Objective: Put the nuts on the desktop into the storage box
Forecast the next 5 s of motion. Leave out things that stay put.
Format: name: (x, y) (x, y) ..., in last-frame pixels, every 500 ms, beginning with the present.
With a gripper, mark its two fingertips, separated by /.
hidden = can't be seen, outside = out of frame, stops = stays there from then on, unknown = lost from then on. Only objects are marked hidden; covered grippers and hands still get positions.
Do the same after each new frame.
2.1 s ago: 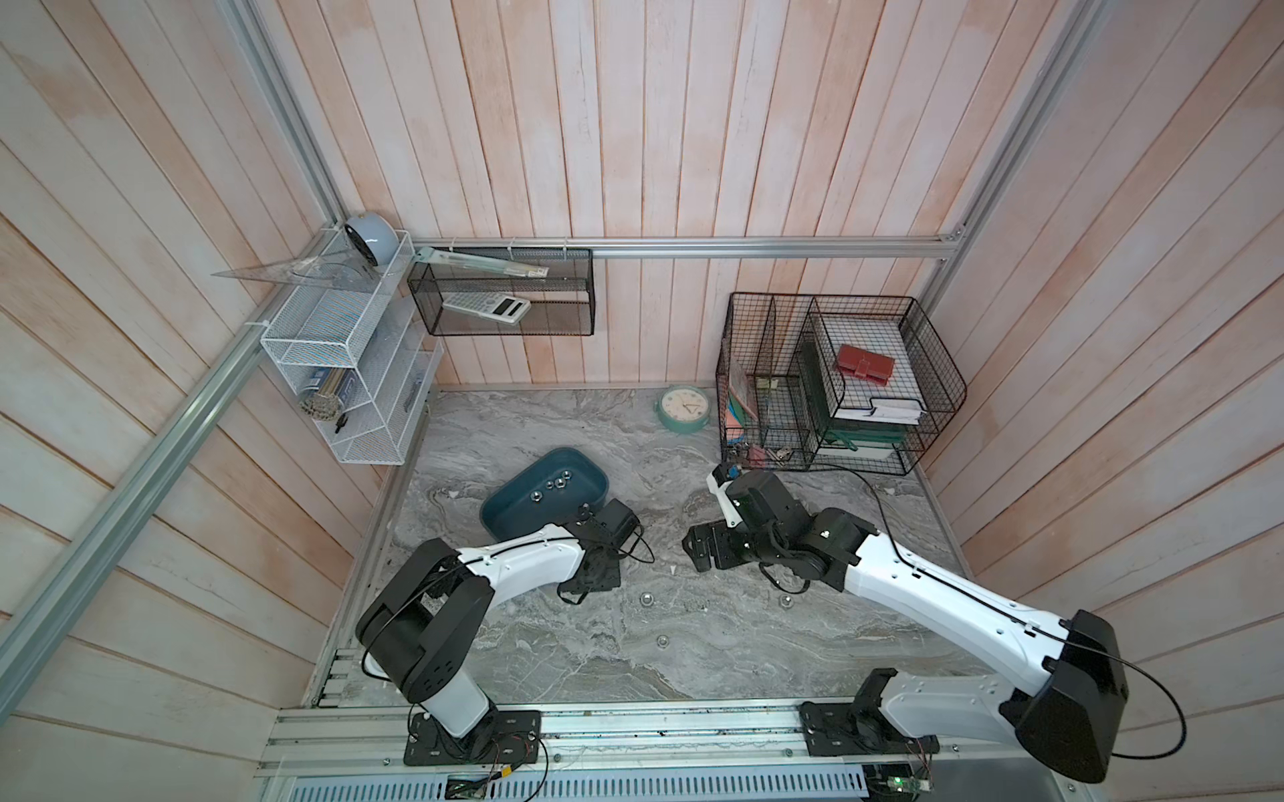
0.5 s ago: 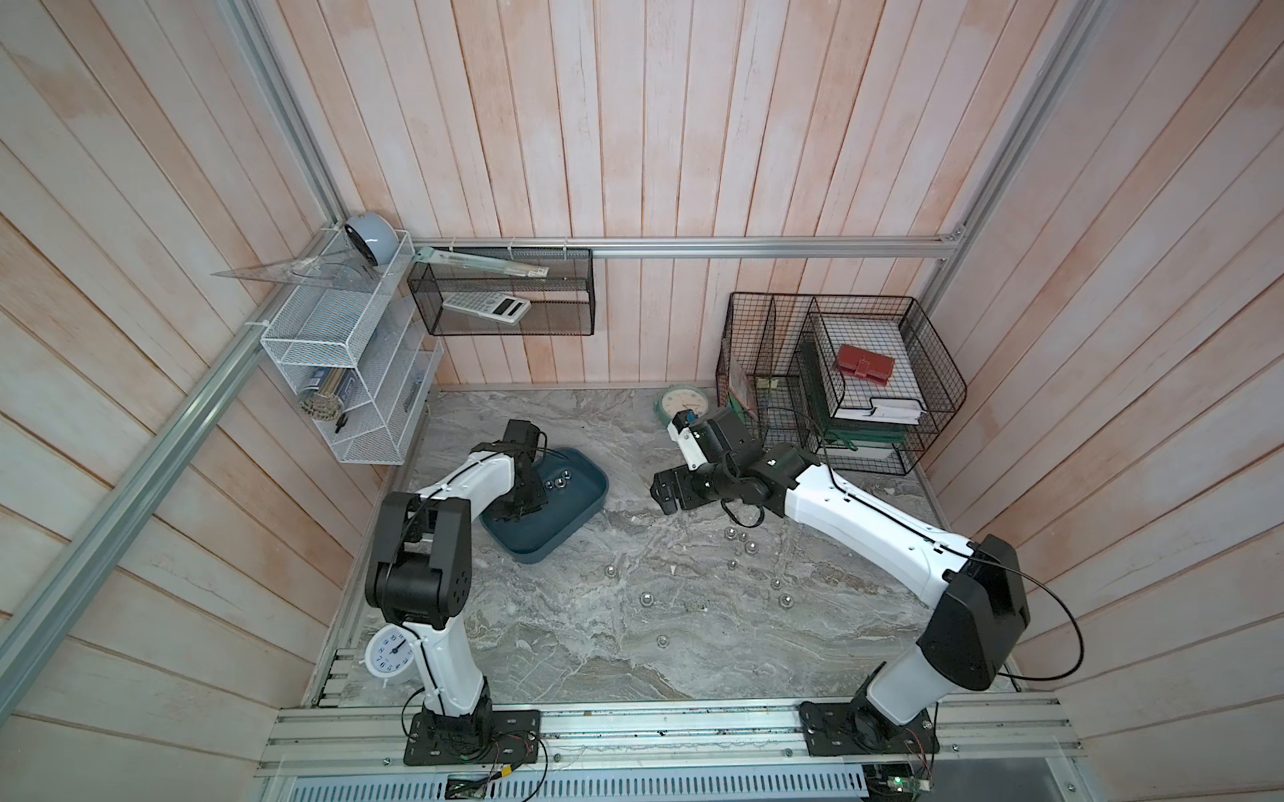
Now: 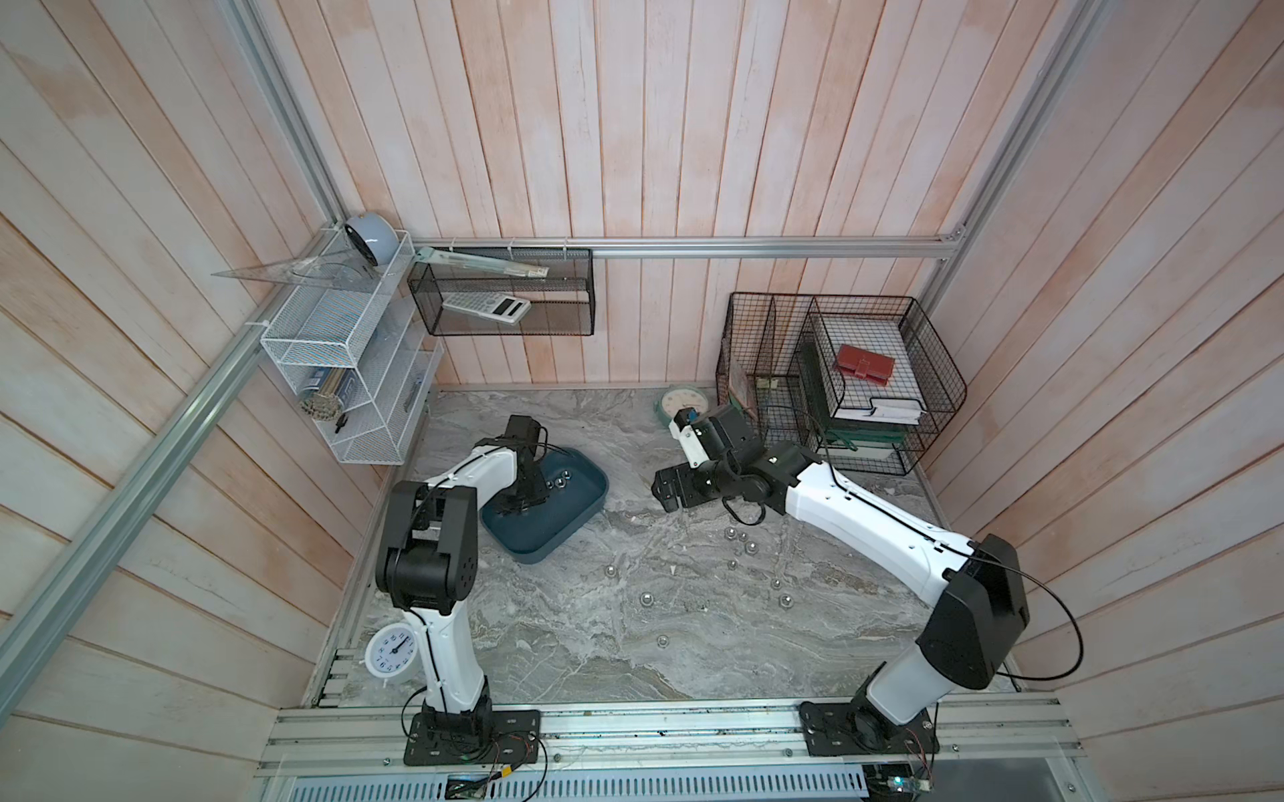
robot's left gripper: (514, 508)/(534, 501) (510, 504)/(532, 495) (542, 517)/(568, 509) (582, 548)/(610, 543) (597, 563)/(624, 560) (601, 571)/(623, 569) (603, 570)/(614, 569) (590, 518)/(601, 516) (555, 486)/(567, 483) (563, 478)/(574, 475) (570, 479)/(583, 476)
robot's right gripper: (653, 490)/(695, 477) (651, 491)/(693, 479) (666, 512)/(708, 502) (684, 535)/(726, 525) (688, 541)/(732, 532) (690, 541)/(733, 532) (689, 541)/(733, 532) (682, 535)/(726, 525) (666, 520)/(710, 506) (669, 503)/(712, 492) (672, 500)/(715, 490)

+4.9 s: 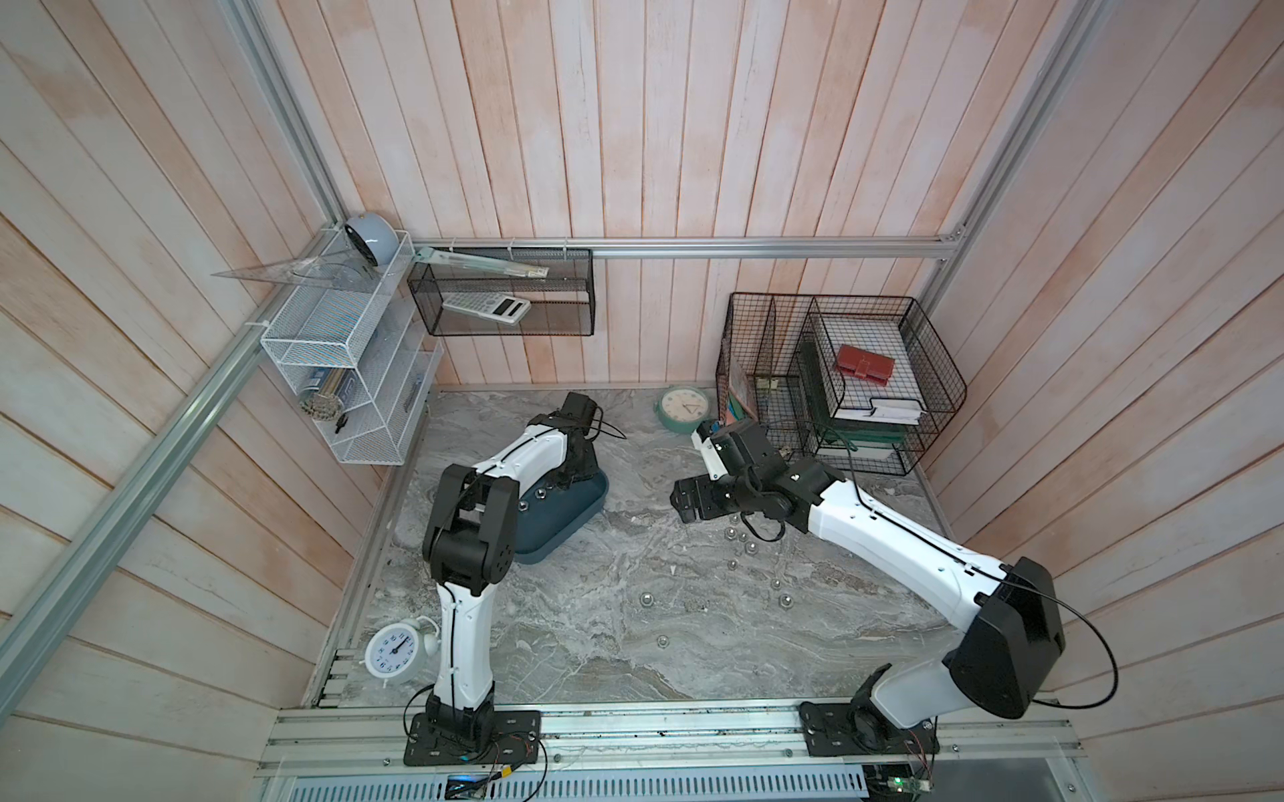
robot's left gripper: (570, 478)/(582, 475) (566, 481)/(589, 476) (548, 476)/(592, 462) (539, 508)/(585, 492) (580, 539)/(630, 535) (617, 580)/(667, 583) (628, 593)/(666, 596) (640, 600)/(655, 601) (634, 592)/(647, 593) (589, 523)/(602, 522) (554, 496)/(566, 493)
robot's right gripper: (671, 500)/(715, 489) (672, 500)/(715, 490) (670, 502)/(712, 492) (678, 514)/(720, 505) (691, 536)/(734, 526) (718, 566)/(761, 560) (713, 606)/(751, 595) (713, 606)/(752, 595) (710, 600)/(752, 590) (693, 574)/(735, 560) (684, 536)/(726, 524)

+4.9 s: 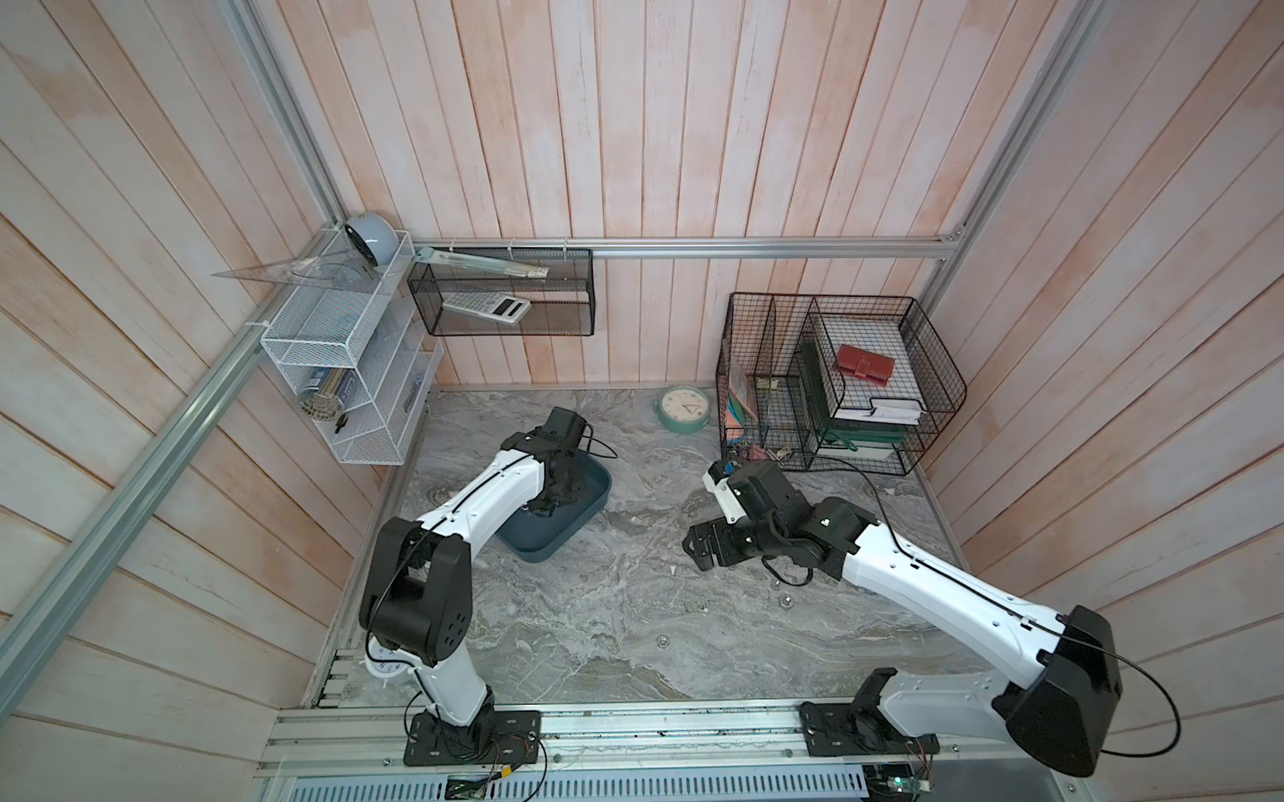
teal storage box: (548, 501) (548, 501) (548, 501) (548, 501) (553, 502) (577, 511) (614, 530) (634, 541) (632, 544) (633, 550) (634, 555)
silver nut: hidden hidden (526, 505) (526, 505) (531, 506) (540, 507) hidden hidden hidden hidden (608, 553)
robot's left gripper: (555, 498)/(567, 495) (560, 490)/(571, 488) (565, 488)/(576, 486) (555, 490)/(583, 483) (561, 486)/(600, 476) (603, 497)/(643, 492) (639, 547)/(682, 551) (626, 551)/(676, 551) (627, 600)/(680, 603) (632, 601)/(681, 606) (648, 623)/(675, 626)
robot's right gripper: (684, 543)/(726, 529) (681, 527)/(722, 516) (683, 523)/(724, 514) (682, 524)/(723, 514) (687, 521)/(729, 512) (726, 513)/(772, 513) (733, 521)/(779, 523) (729, 545)/(774, 542) (715, 581)/(757, 570) (720, 585)/(762, 574) (730, 588)/(773, 577)

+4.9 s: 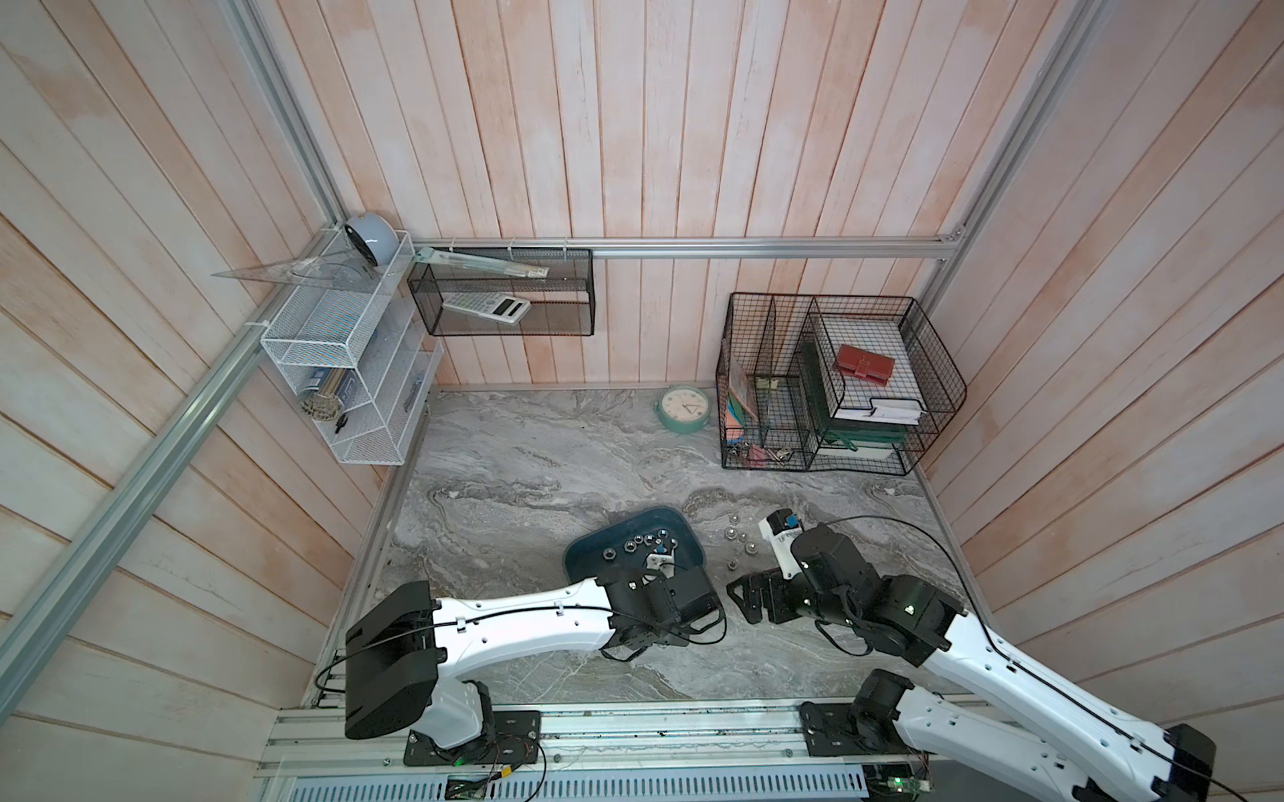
silver nut: hidden hidden (662, 640) hidden hidden hidden hidden hidden hidden hidden (634, 541)
robot's left gripper: (651, 617)/(679, 620) (628, 620)/(656, 623) (614, 608)/(643, 614) (651, 630)/(677, 637) (656, 640)/(674, 645) (654, 634)/(664, 637) (623, 547)/(634, 547) (616, 542)/(626, 543) (627, 543)/(638, 544) (621, 541)/(648, 543) (586, 495)/(633, 487)
robot's right gripper: (729, 588)/(771, 577) (734, 592)/(777, 581) (735, 592)/(778, 582) (736, 591)/(779, 582) (736, 592)/(780, 583) (734, 594)/(778, 584) (718, 559)/(763, 550) (709, 531)/(754, 525) (713, 525)/(758, 520) (719, 521)/(765, 519) (732, 512)/(772, 515)

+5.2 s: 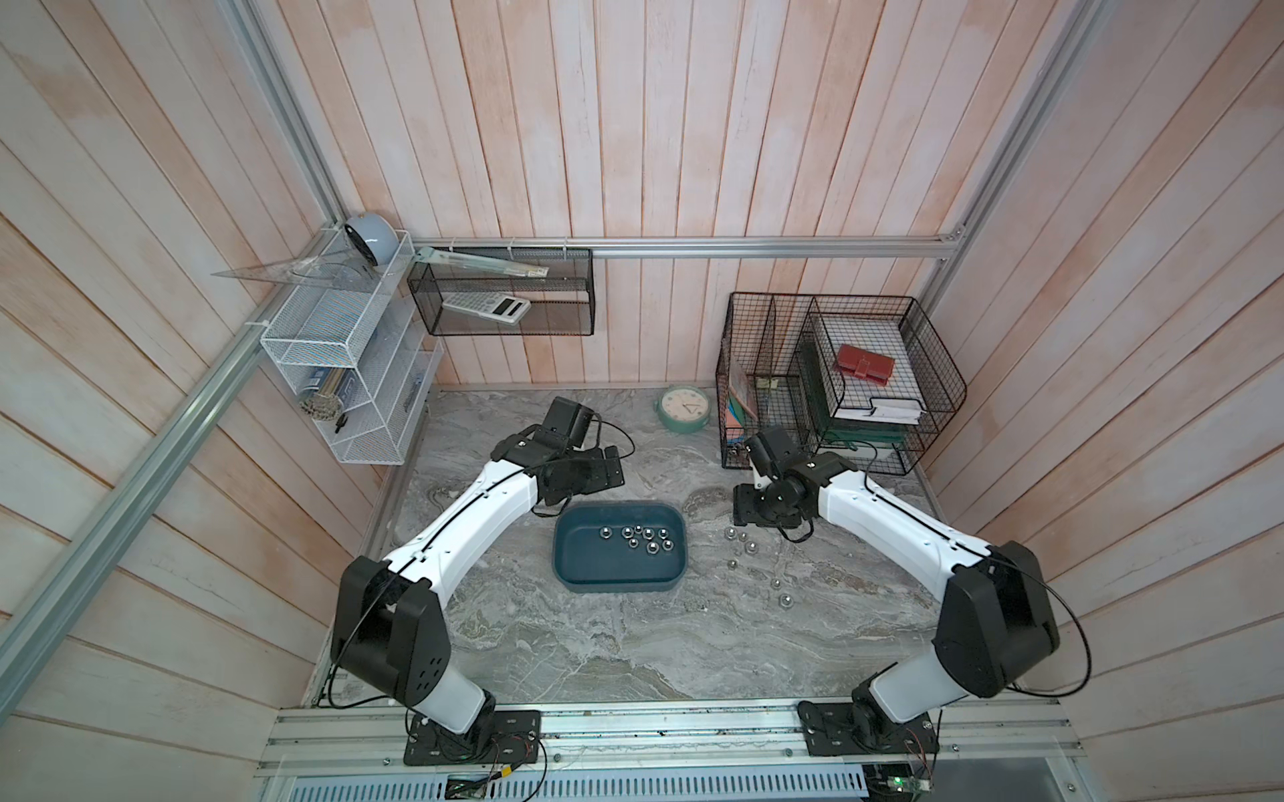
robot's left gripper: (570, 488)/(617, 473) (563, 493)/(604, 472) (566, 495)/(607, 475) (566, 496)/(608, 477) (564, 498)/(607, 480) (547, 516)/(591, 497) (523, 538)/(569, 516) (513, 549)/(561, 525) (513, 551)/(560, 527) (541, 528)/(586, 508) (579, 509)/(624, 494)
robot's right gripper: (734, 513)/(762, 515) (732, 521)/(753, 521) (727, 516)/(746, 516) (727, 517)/(737, 517) (726, 514)/(734, 514) (677, 497)/(686, 495) (622, 531)/(632, 527) (606, 543)/(615, 538) (600, 546)/(621, 535) (645, 507)/(678, 500) (695, 529)/(739, 528)

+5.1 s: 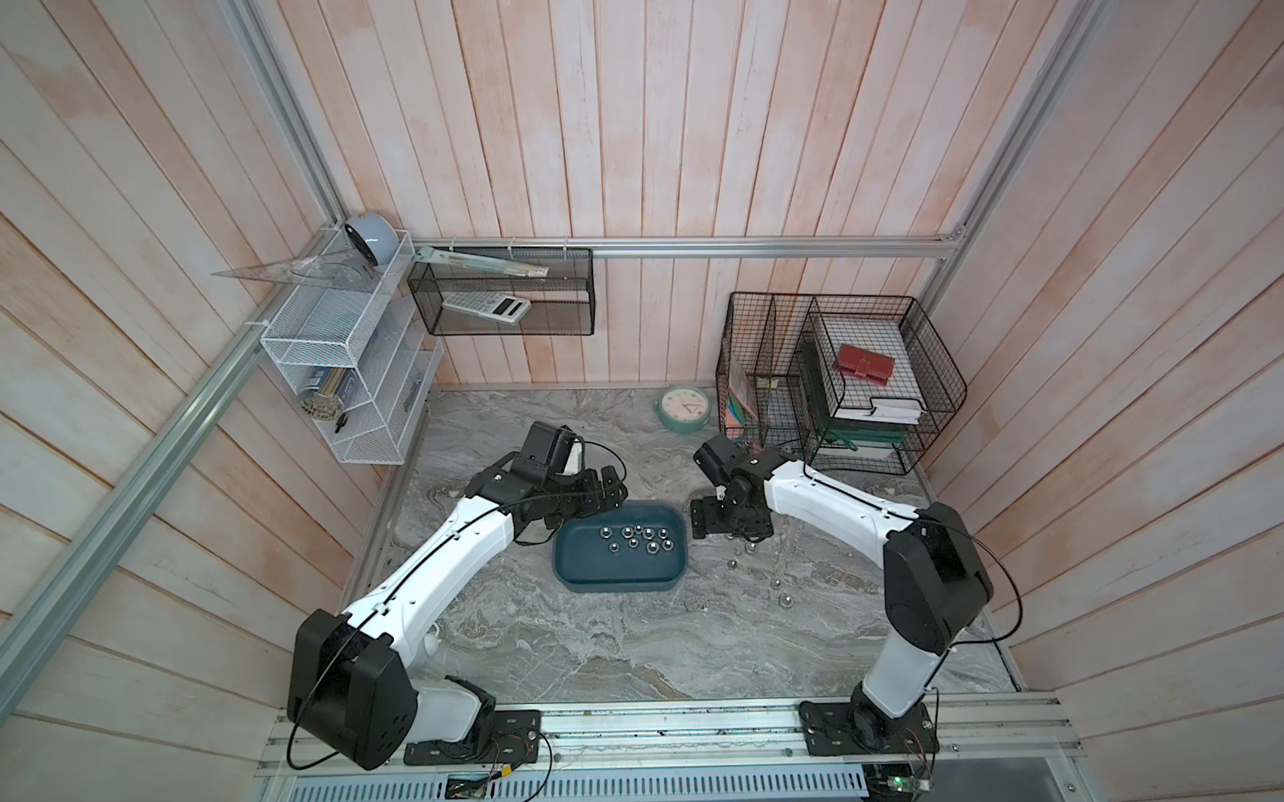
robot's left gripper: (581, 507)/(626, 493) (582, 504)/(627, 491) (581, 505)/(626, 492) (581, 505)/(626, 492) (581, 505)/(626, 492) (581, 505)/(626, 492) (580, 505)/(625, 492) (580, 504)/(625, 491) (562, 515)/(608, 500) (527, 542)/(575, 522) (500, 566)/(551, 541)
robot's right gripper: (699, 532)/(746, 533) (702, 531)/(747, 533) (712, 527)/(733, 529) (713, 526)/(734, 529) (716, 528)/(736, 530) (716, 530)/(736, 532) (717, 535)/(733, 537) (720, 535)/(732, 537) (691, 504)/(703, 503) (629, 511)/(641, 506) (590, 526)/(601, 520)

